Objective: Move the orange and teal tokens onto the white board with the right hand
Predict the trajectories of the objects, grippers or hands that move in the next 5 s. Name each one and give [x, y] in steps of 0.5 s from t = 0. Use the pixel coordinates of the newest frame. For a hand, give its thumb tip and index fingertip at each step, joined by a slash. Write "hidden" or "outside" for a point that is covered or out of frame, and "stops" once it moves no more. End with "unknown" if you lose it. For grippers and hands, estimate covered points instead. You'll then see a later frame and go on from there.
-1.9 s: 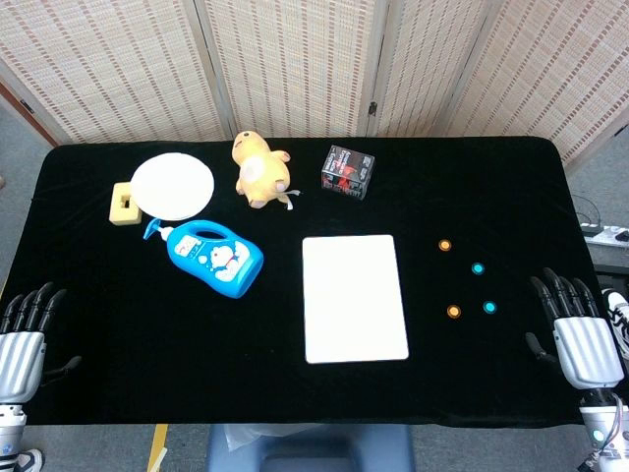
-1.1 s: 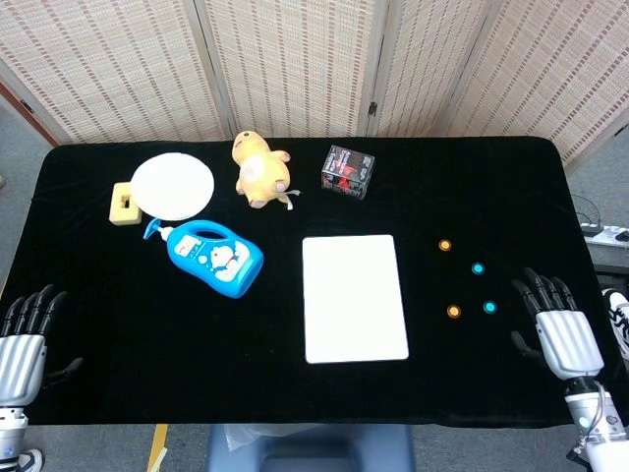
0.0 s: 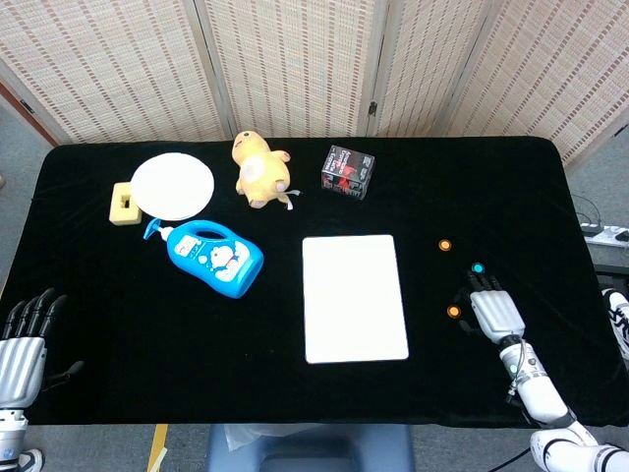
orange token: [453, 312] [453, 313] [453, 313] [432, 310] [373, 319] [350, 334] stops
right hand: [460, 322]/[455, 301] [458, 320]/[453, 304] [456, 320]/[451, 305] [435, 317]/[428, 303] [378, 326]/[367, 311] [364, 331]/[349, 312] [409, 283]/[399, 254] [433, 258]/[427, 229] [442, 254]/[440, 232] [446, 254]/[445, 236] [445, 253]/[443, 238]

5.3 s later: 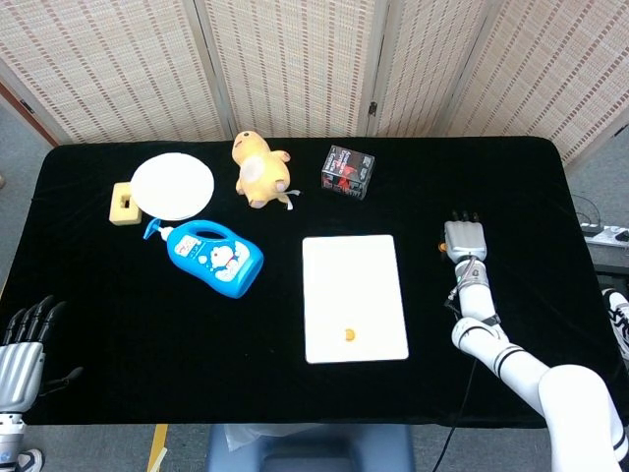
orange token: [444, 247] [433, 253] [406, 279] [380, 320] [368, 332] stops
right hand: [444, 253]/[442, 240] [434, 260]/[430, 246] [409, 287]/[402, 273] [384, 327]/[372, 314] [373, 339]/[360, 327] [375, 332]/[358, 316] [414, 320]/[399, 296] [472, 315]/[465, 290] [496, 317]/[491, 296] [492, 316]/[488, 298] [490, 316]/[486, 300]

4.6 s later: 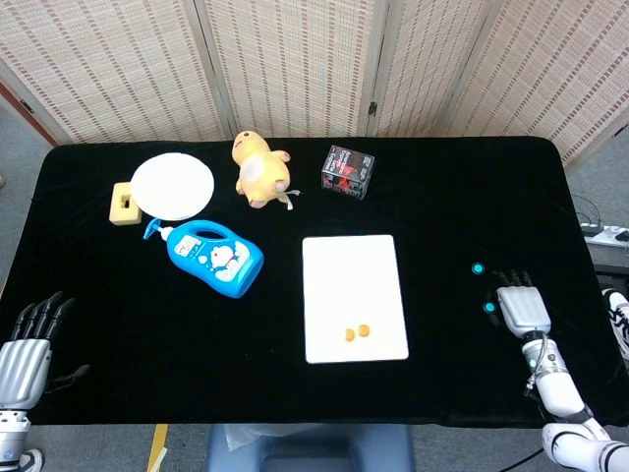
teal token: [489, 308] [487, 309] [428, 296] [369, 300] [344, 301] stops
teal token: [478, 268] [478, 268] [478, 268] [478, 268] [478, 268] [478, 268] [478, 268] [478, 268] [478, 268] [479, 268] [451, 267]
right hand: [491, 316]/[488, 298] [489, 316]/[486, 301] [430, 304]/[424, 289] [372, 308]/[364, 293] [347, 307]/[337, 291] [371, 289]/[360, 266] [424, 277]/[416, 252] [474, 275]/[471, 254] [477, 276]/[475, 260] [478, 275]/[476, 261] [452, 275]/[448, 260]

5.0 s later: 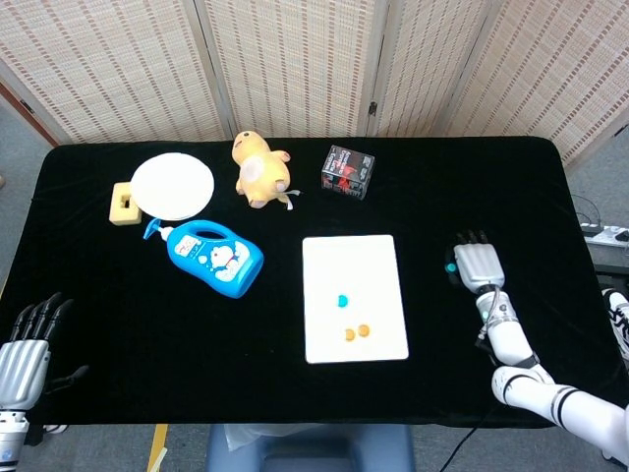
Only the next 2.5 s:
teal token: [451, 267] [403, 284] [363, 298] [359, 300] stops
right hand: [452, 275]/[448, 260] [405, 292]/[398, 278] [367, 305]/[357, 292] [366, 302]/[354, 284] [406, 290]/[395, 253] [460, 282]/[456, 229]

